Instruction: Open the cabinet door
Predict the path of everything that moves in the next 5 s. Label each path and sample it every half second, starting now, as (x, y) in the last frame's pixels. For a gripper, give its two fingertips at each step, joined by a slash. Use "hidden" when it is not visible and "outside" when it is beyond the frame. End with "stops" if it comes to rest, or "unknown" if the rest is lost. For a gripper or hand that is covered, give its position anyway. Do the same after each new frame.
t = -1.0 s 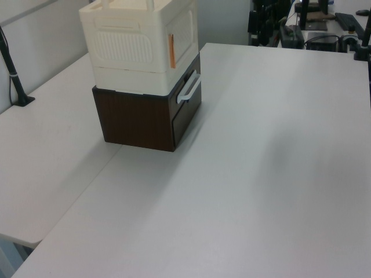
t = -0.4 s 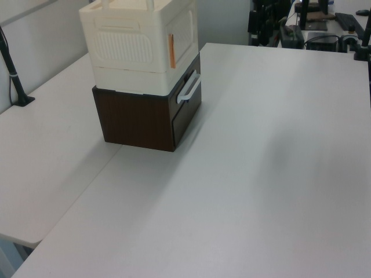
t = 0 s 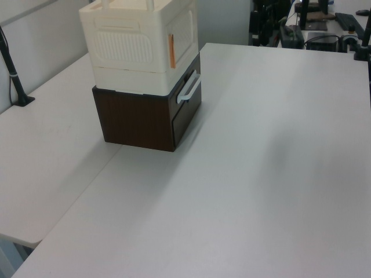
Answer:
cream cabinet door with orange handle: (181, 37) (181, 37) (181, 37) (181, 37) (181, 37) (181, 37) (181, 37) (180, 37) (185, 36) (203, 35) (220, 32)
gripper: (268, 36)/(257, 45) (268, 36)/(258, 44) (257, 31)/(251, 39) (233, 21)/(228, 29) (201, 38)/(195, 48) (177, 42)/(170, 52) (171, 49)/(169, 52) (171, 49)/(169, 51) (181, 49)/(180, 51) (214, 46)/(214, 48) (252, 33)/(252, 39)

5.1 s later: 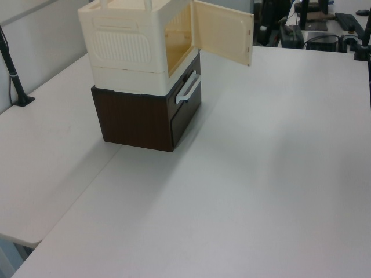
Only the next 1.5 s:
cream cabinet door with orange handle: (223, 32) (229, 28) (231, 26) (232, 25)
gripper: (259, 31)/(259, 37) (288, 20)/(288, 27) (296, 12)/(291, 20) (284, 23)/(277, 31)

